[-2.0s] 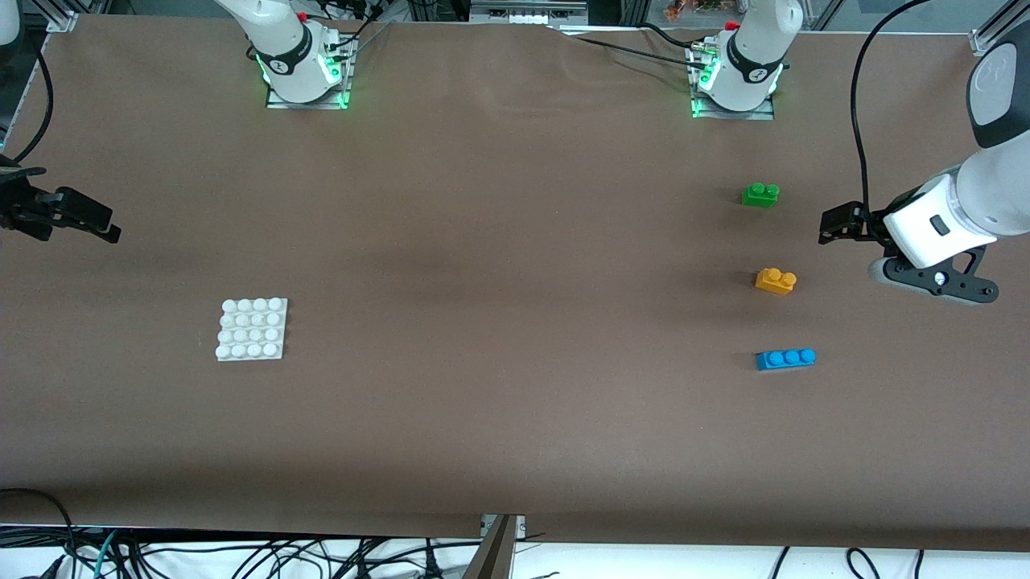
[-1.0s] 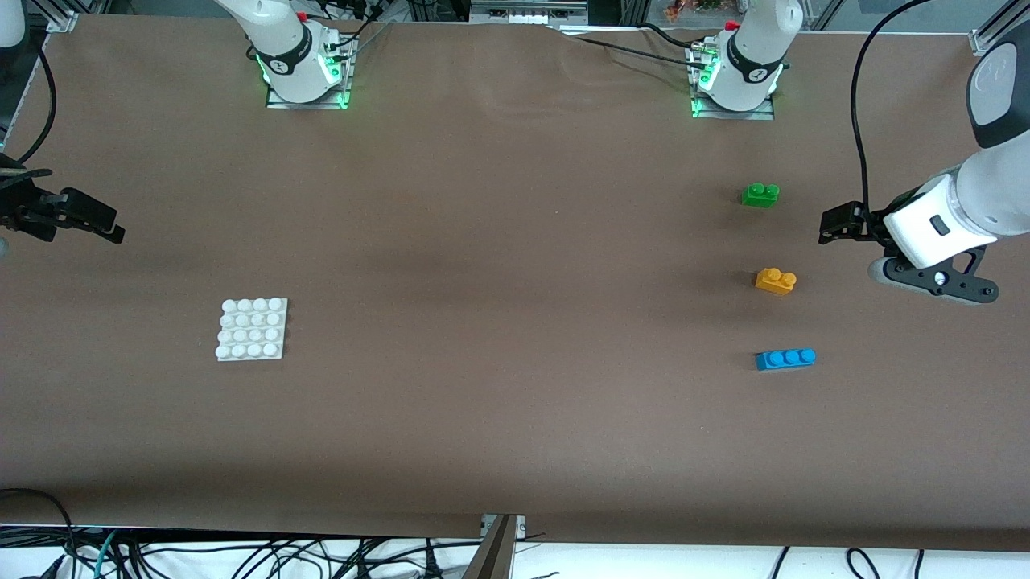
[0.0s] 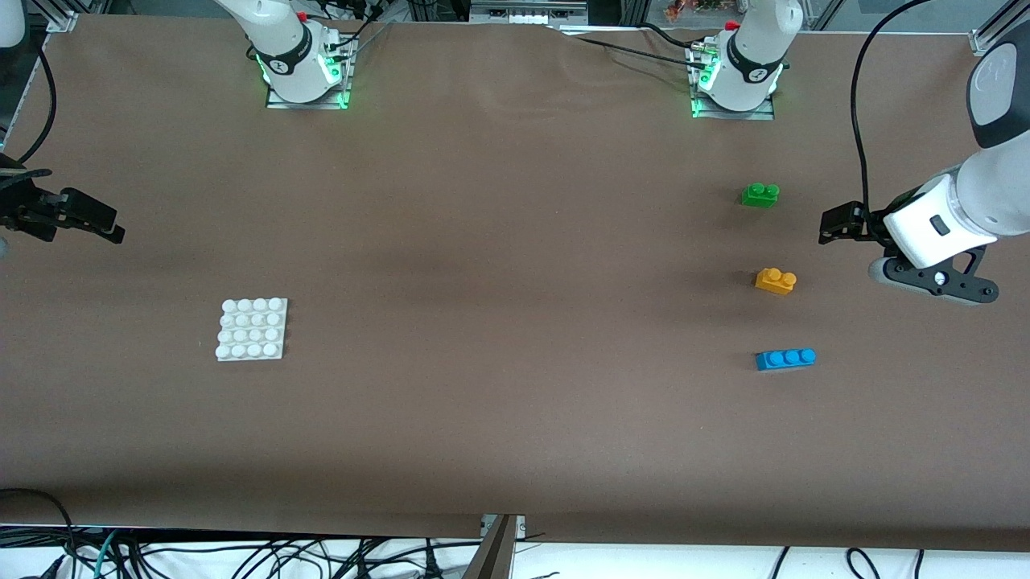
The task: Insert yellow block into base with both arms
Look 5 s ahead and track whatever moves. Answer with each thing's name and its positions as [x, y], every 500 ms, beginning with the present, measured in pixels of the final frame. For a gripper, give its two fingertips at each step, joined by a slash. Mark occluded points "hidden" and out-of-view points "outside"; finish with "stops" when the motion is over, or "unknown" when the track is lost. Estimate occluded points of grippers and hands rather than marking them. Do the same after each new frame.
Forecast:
robot's right gripper: [56, 235]/[118, 237] [56, 235]/[118, 237] [56, 236]/[119, 237] [57, 236]/[119, 238] [57, 236]/[119, 238] [73, 243]/[133, 245] [128, 282]/[181, 285] [174, 320]/[220, 323] [202, 332]/[245, 335] [213, 329]/[255, 330] [219, 326]/[261, 327]

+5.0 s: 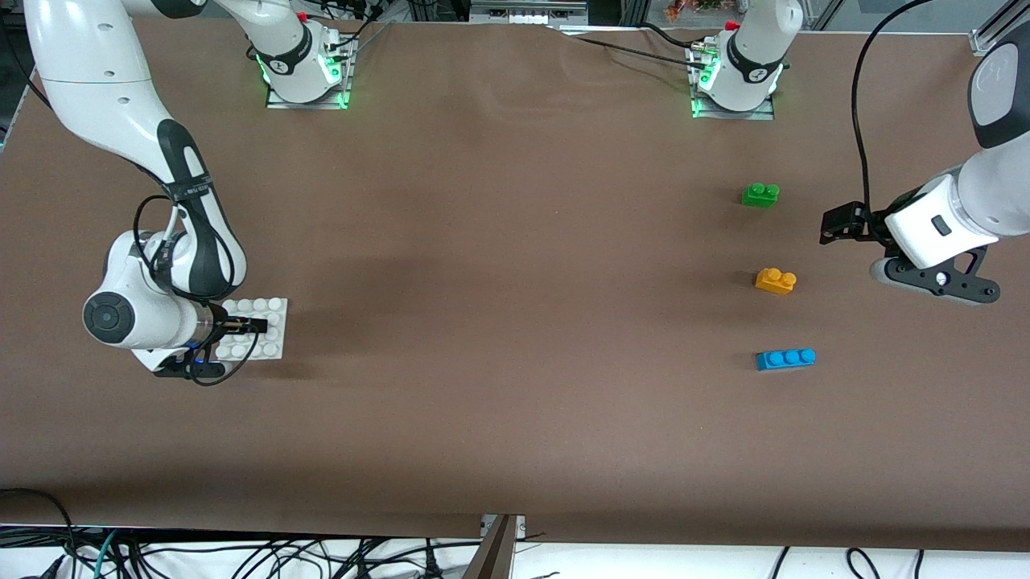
white studded base: [253, 328] [257, 329] [294, 334] [345, 335] [421, 320] [471, 302] [494, 297] stops
robot's left gripper: [824, 238]/[883, 253] [824, 238]/[883, 253] [824, 238]/[883, 253] [825, 238]/[884, 253] [827, 238]/[886, 253] [829, 238]/[889, 252] [832, 238]/[891, 253] [836, 239]/[895, 254] [836, 239]/[895, 254] [836, 240]/[895, 255] [834, 259]/[888, 272]
robot's right gripper: [219, 326]/[261, 327] [222, 327]/[264, 327] [257, 335]/[299, 332] [313, 335]/[354, 335] [392, 316]/[433, 318] [442, 301]/[483, 300] [476, 289]/[517, 288] [479, 291]/[520, 290] [463, 303]/[506, 304] stops

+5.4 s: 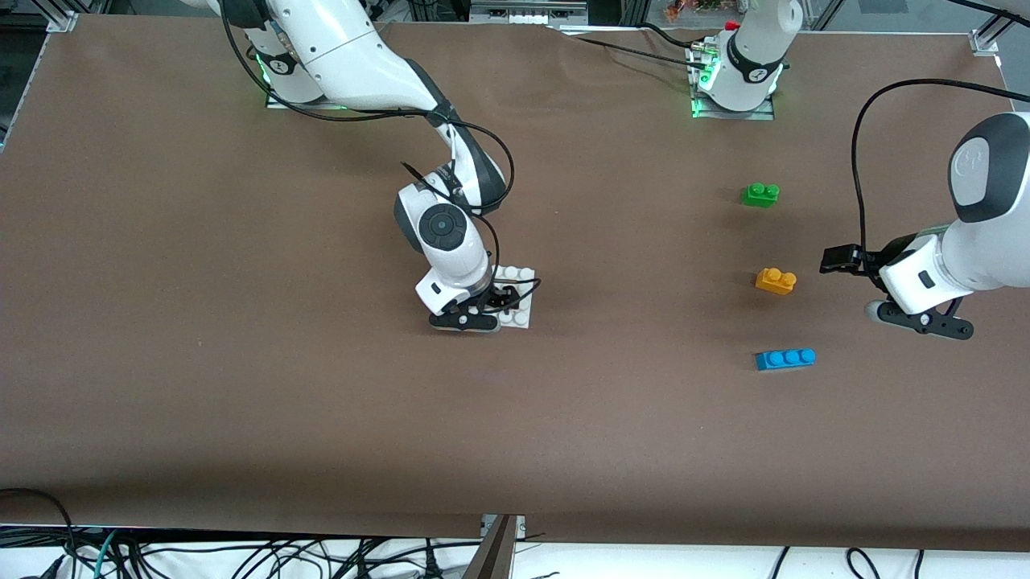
robot's left gripper: [824, 267]/[876, 279] [844, 258]/[899, 271] [846, 247]/[903, 261] [842, 246]/[899, 261] [843, 244]/[900, 259] [844, 247]/[899, 258] [823, 254]/[872, 263] [793, 279]/[837, 287] [776, 291]/[818, 302] [771, 287]/[811, 299] [767, 280]/[806, 294]
robot's right gripper: [465, 308]/[505, 311] [470, 310]/[511, 313] [479, 307]/[519, 311] [434, 331]/[479, 331] [314, 334]/[368, 337] [190, 300]/[248, 306] [63, 260]/[129, 266] [42, 238]/[108, 244] [47, 237]/[113, 242] stops

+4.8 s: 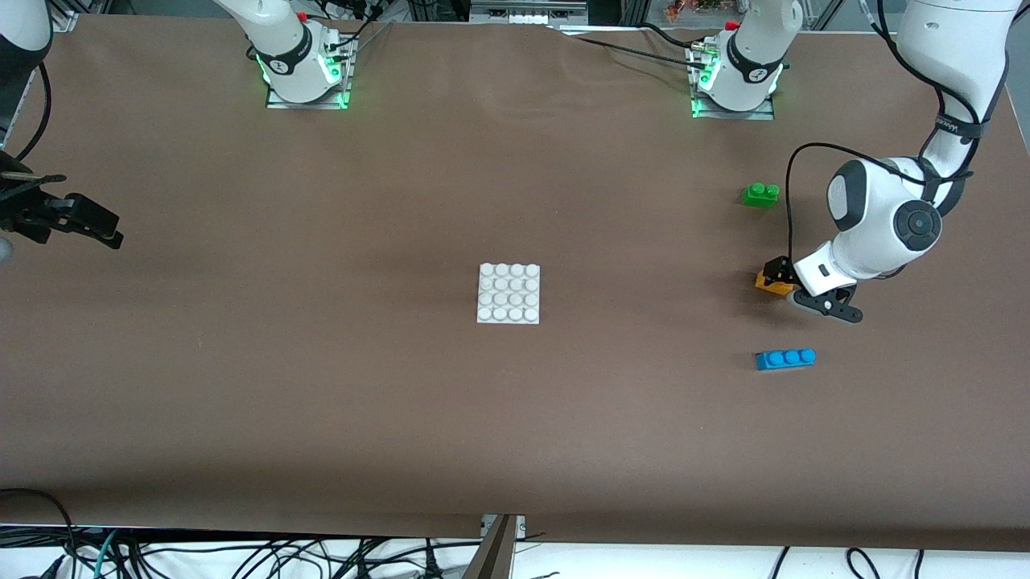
yellow block: [776, 281] [776, 281] [776, 281] [776, 281] [776, 281] [763, 275] [689, 262] [634, 253] hidden hidden hidden
robot's left gripper: [768, 282]/[808, 296] [765, 277]/[804, 292] [762, 272]/[801, 288] [760, 270]/[798, 287] [764, 274]/[791, 286] [753, 269]/[783, 281] [690, 255]/[723, 262] [582, 245]/[615, 245] [504, 242]/[535, 237] [494, 255]/[523, 249] [491, 269]/[519, 263]

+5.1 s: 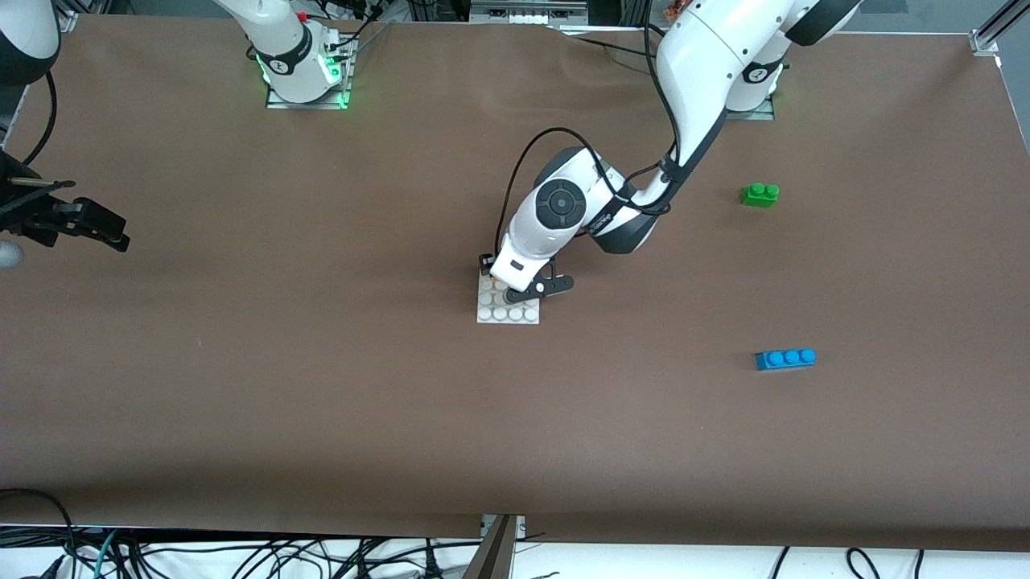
robot's left gripper: [492, 270]/[520, 264] [493, 274]/[521, 267] [491, 277]/[519, 270] [496, 283]/[524, 277] [494, 283]/[529, 276] [492, 283]/[532, 275] [491, 287]/[531, 279] [521, 286]/[560, 275] [600, 287]/[650, 282] [713, 228]/[772, 228] [790, 198]/[852, 195]

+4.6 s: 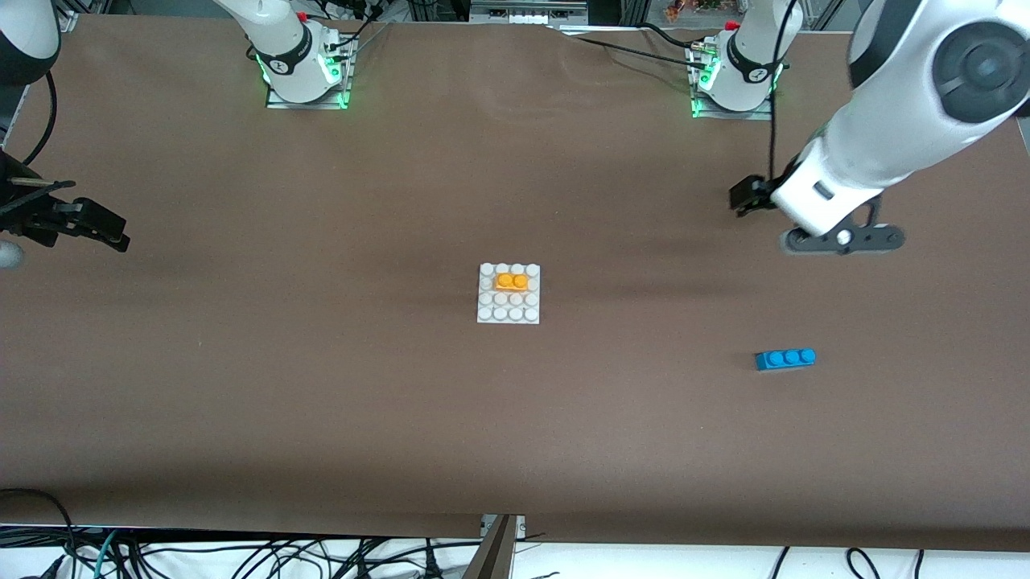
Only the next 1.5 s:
robot's left gripper: [744, 208]/[806, 207] [796, 210]/[856, 206] [797, 219]/[855, 215] [804, 217]/[861, 218]

